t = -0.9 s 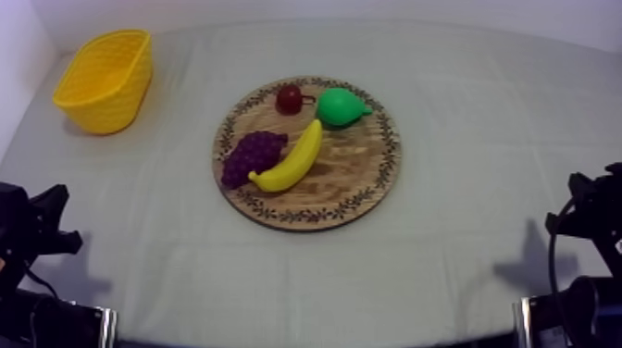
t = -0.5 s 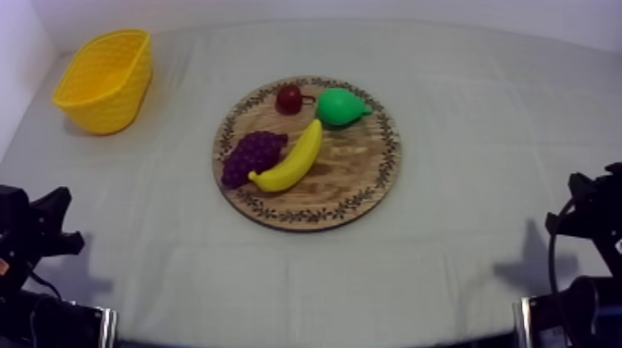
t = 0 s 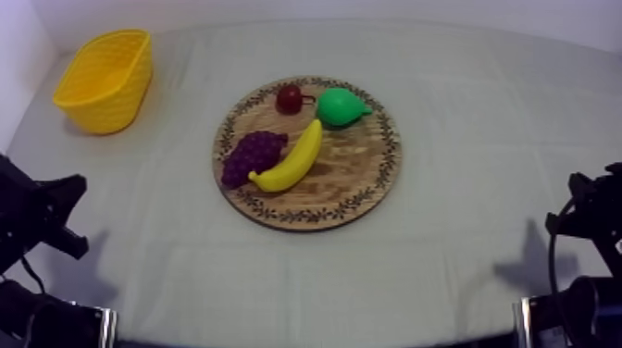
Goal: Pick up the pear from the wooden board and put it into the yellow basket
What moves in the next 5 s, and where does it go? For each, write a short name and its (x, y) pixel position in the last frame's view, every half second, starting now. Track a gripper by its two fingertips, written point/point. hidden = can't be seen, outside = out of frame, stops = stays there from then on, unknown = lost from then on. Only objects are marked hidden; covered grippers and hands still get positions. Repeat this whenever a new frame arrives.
green toy pear: (341, 107) (341, 107) (341, 107) (341, 107) (341, 107) (341, 107) (341, 107) (341, 107) (342, 106) (343, 106) (336, 68)
robot's left gripper: (86, 184)/(86, 184) (149, 140)/(149, 140) (228, 90)/(228, 90) (297, 65)/(297, 65) (334, 38)/(334, 38) (330, 33)/(331, 40) (308, 33)/(322, 72) (328, 62)/(342, 104) (335, 93)/(348, 130) (333, 96)/(346, 125) (335, 65)/(350, 102)

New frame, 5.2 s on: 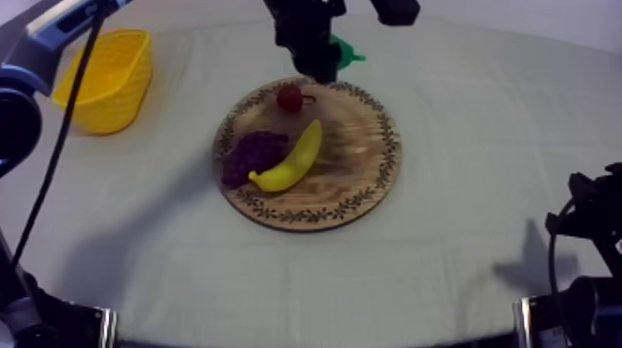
green toy pear: (333, 52) (205, 23) (108, 34) (85, 56) (90, 73) (95, 90) (98, 100) stops
robot's left gripper: (310, 44)/(327, 82) (186, 19)/(207, 45) (84, 35)/(107, 47) (76, 65)/(103, 73) (70, 65)/(105, 71) (74, 49)/(86, 50) (62, 45)/(66, 46) (61, 128)/(62, 128) (76, 191)/(76, 191) (73, 194)/(73, 194) unknown

